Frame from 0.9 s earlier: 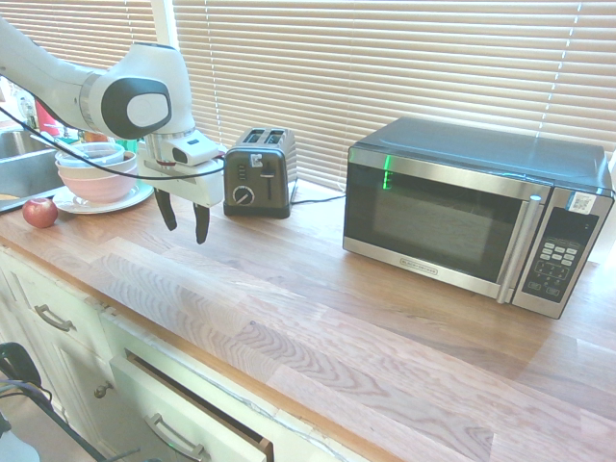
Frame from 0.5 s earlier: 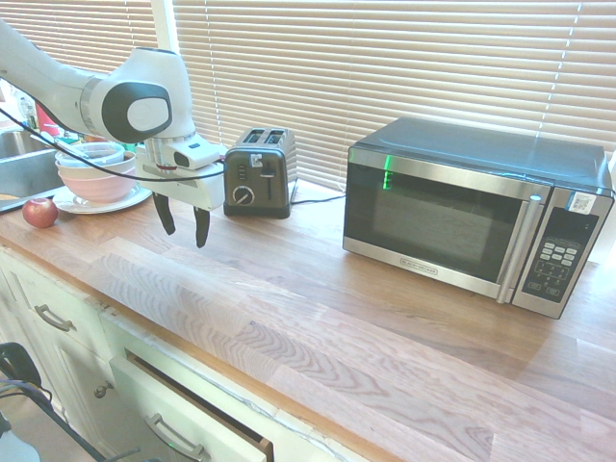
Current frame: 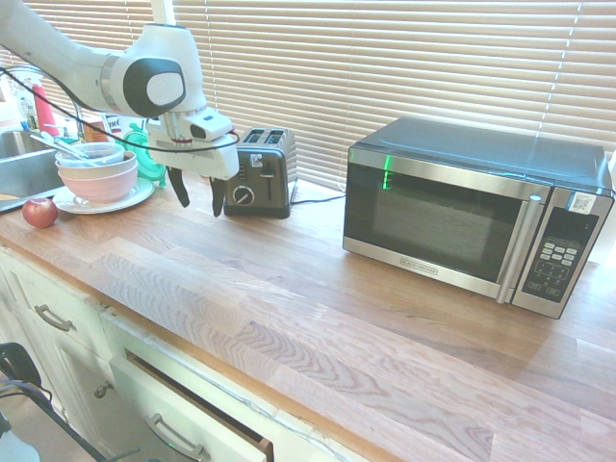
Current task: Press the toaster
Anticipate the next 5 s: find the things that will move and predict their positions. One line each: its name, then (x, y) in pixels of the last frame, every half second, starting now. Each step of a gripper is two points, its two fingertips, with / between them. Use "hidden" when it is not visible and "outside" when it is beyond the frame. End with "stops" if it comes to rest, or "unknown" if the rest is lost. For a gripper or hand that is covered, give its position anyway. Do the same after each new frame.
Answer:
black toaster lever: (268, 176) (268, 176) (268, 176) (268, 176) (268, 176) (268, 176) (268, 176) (268, 176) (268, 177) (268, 182) (268, 192)
gripper: (216, 211)/(187, 201) (250, 175)/(222, 168) (266, 162)/(238, 155) (271, 162)/(243, 156) (264, 160)/(242, 155) (256, 159)/(245, 157) (254, 152)/(253, 152) (258, 156)/(258, 156) (263, 158)/(263, 158) (267, 173)/(267, 173) (267, 184)/(267, 184)

